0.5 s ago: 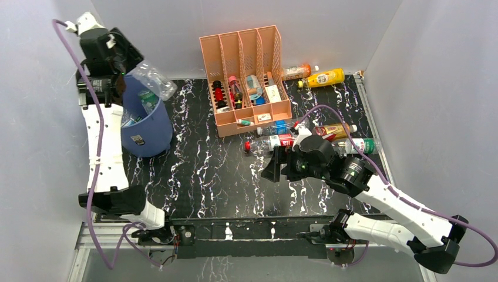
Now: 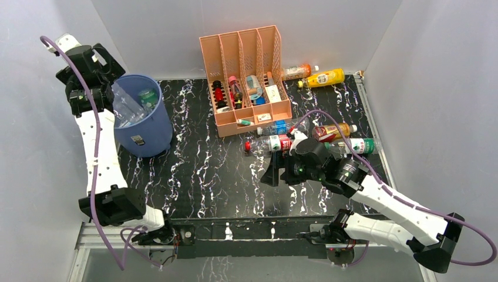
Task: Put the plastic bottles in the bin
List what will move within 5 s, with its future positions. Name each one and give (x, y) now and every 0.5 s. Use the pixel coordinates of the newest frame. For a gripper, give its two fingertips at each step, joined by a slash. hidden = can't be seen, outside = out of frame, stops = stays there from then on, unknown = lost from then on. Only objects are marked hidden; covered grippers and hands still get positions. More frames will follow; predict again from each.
clear unlabelled bottle: (125, 104) (127, 105) (128, 106) (129, 107) (131, 107) (132, 108) stops
red-label clear bottle: (272, 143) (270, 145) (268, 147) (266, 149) (265, 151) (263, 153) (261, 155) stops
left gripper: (124, 72)/(111, 83) (140, 84)/(127, 93) (156, 95)/(143, 103) (172, 106)/(159, 113) (188, 117)/(175, 123) (204, 129)/(191, 134) (220, 140)/(207, 144) (236, 151)/(223, 154) (242, 157)/(230, 160) stops
right gripper: (261, 181)/(275, 185) (261, 179)/(275, 183) (260, 176)/(274, 180) (259, 174)/(274, 177) (259, 172)/(273, 174) (258, 170)/(272, 171) (257, 168)/(272, 168) (256, 166)/(271, 165) (259, 164)/(272, 164) (263, 164)/(274, 165) (259, 166)/(273, 166)

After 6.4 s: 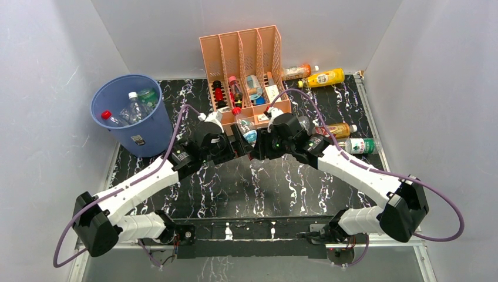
red-label clear bottle: (247, 132) (239, 139) (239, 137) (212, 114) (162, 76) (127, 98) (128, 107) stops
left gripper: (249, 152)/(236, 157) (249, 144)/(237, 152) (249, 141)/(240, 147) (223, 116)/(214, 122) (171, 73)/(161, 82) (126, 80)/(117, 90) (125, 83)/(113, 96) (159, 79)/(146, 91) (203, 101)/(189, 107) (216, 114)/(202, 117) (218, 117)/(204, 119)
right gripper: (252, 157)/(262, 159) (246, 161)/(258, 164) (244, 159)/(257, 162) (246, 154)/(260, 158) (251, 150)/(265, 156) (253, 152)/(266, 158) (259, 139)/(272, 143) (285, 113)/(298, 120) (298, 98)/(309, 105) (301, 95)/(311, 101) (305, 93)/(316, 99)

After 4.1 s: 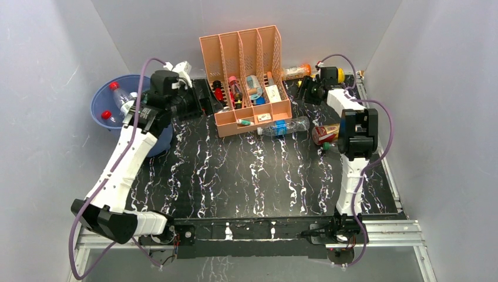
blue-label clear bottle: (284, 127) (284, 128) (285, 129) (285, 131) (286, 132) (286, 133) (286, 134) (287, 135) stops
yellow bottle: (323, 79) (328, 80) (332, 81) (337, 82) (341, 83) (346, 85) (351, 86) (355, 87) (360, 88) (365, 89) (368, 90)
left gripper: (215, 112)/(201, 115) (217, 115)/(203, 118) (219, 117)/(205, 120) (221, 120)/(207, 122) (223, 122)/(209, 124) (225, 125)/(212, 126) (227, 127)/(214, 129) (229, 130)/(216, 131) (231, 133)/(218, 133) (233, 135)/(220, 135) (234, 137)/(222, 137)
right gripper: (297, 97)/(308, 103) (302, 95)/(312, 101) (306, 92)/(317, 98) (311, 89)/(321, 96) (315, 87)/(325, 94) (320, 84)/(329, 91) (324, 82)/(333, 89) (328, 79)/(338, 87) (333, 76)/(342, 84) (337, 74)/(346, 82) (342, 74)/(350, 83)

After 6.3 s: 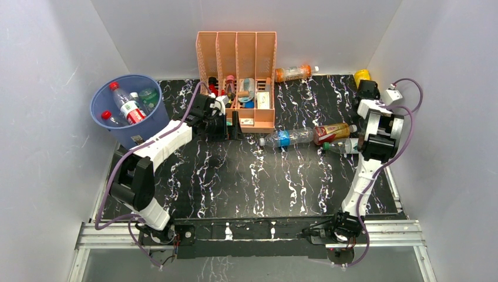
orange drink bottle: (296, 72) (296, 72) (296, 72) (297, 78) (299, 83) (301, 89) (303, 95) (305, 100) (306, 106) (308, 112) (311, 119)
left gripper: (237, 139)/(225, 139) (238, 139)/(225, 139) (238, 140)/(226, 140) (239, 141)/(226, 141) (239, 141)/(226, 141) (239, 142)/(227, 142) (240, 142)/(227, 142) (240, 142)/(227, 142) (241, 143)/(228, 143) (242, 144)/(229, 144) (251, 154)/(238, 153)
right gripper: (354, 104)/(361, 110) (353, 107)/(361, 112) (353, 109)/(360, 114) (343, 104)/(352, 108) (334, 98)/(342, 102) (324, 92)/(333, 95) (314, 86)/(324, 89) (304, 80)/(314, 83) (295, 74)/(305, 77) (286, 70)/(297, 72) (294, 98)/(305, 100)

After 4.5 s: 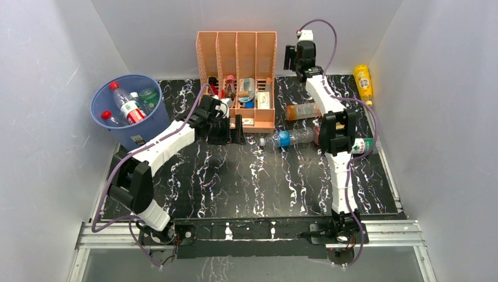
blue-label clear bottle: (288, 139) (288, 139) (289, 140) (289, 140) (288, 141) (281, 151) (271, 156) (267, 156) (258, 138) (255, 137) (252, 139)
orange drink bottle: (308, 111) (311, 119) (313, 125) stops
left gripper: (241, 143)/(228, 143) (251, 153)/(237, 152) (260, 163)/(246, 160) (266, 166)/(252, 163) (261, 162)/(247, 161) (258, 164)/(245, 163) (254, 166)/(242, 166) (251, 168)/(238, 168) (254, 159)/(240, 164) (258, 147)/(245, 156) (256, 142)/(246, 150)
right gripper: (286, 69)/(296, 71) (294, 96)/(305, 99) (299, 120)/(311, 123) (292, 125)/(305, 126) (284, 132)/(297, 134) (276, 147)/(289, 148) (267, 163)/(280, 163) (268, 168)/(277, 168) (262, 160)/(272, 165) (258, 163)/(272, 168) (255, 165)/(270, 170)

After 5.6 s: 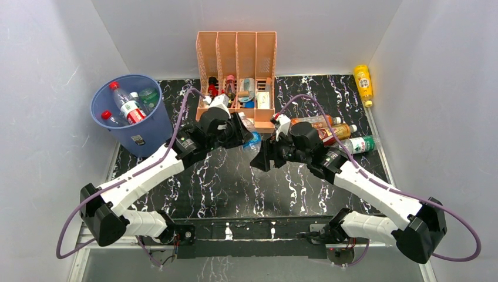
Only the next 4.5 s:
blue-label clear bottle: (251, 137) (214, 99) (132, 88) (124, 99) (137, 97) (137, 92) stops
orange drink bottle: (314, 124) (314, 124) (314, 124) (314, 124) (314, 124) (314, 124) (314, 124) (314, 124) (313, 122) (310, 115)
left gripper: (252, 137)/(244, 144) (210, 89)/(201, 98) (117, 76)/(108, 87) (117, 87)/(108, 98) (141, 82)/(126, 92) (166, 75)/(151, 83) (240, 96)/(223, 99) (254, 128)/(240, 125) (249, 134)/(235, 132) (247, 136)/(233, 133)
right gripper: (251, 164)/(267, 171) (252, 164)/(269, 171) (253, 166)/(269, 173) (254, 167)/(269, 174) (256, 164)/(269, 171) (269, 152)/(281, 158) (306, 133)/(318, 139) (323, 125)/(335, 135) (318, 107)/(329, 117) (314, 101)/(324, 112)

